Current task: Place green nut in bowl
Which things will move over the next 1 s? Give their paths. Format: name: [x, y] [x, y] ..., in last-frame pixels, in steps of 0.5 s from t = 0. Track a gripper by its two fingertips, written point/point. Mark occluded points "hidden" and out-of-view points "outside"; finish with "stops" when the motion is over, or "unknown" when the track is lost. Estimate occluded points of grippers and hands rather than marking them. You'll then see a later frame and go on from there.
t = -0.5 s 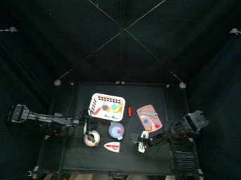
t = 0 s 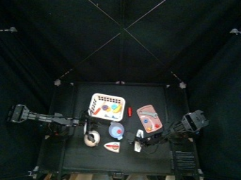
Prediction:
green nut: [131, 143] [119, 133] [113, 131]
right gripper: [131, 141]/[130, 144] [119, 132]/[117, 135] [113, 130]/[112, 133]

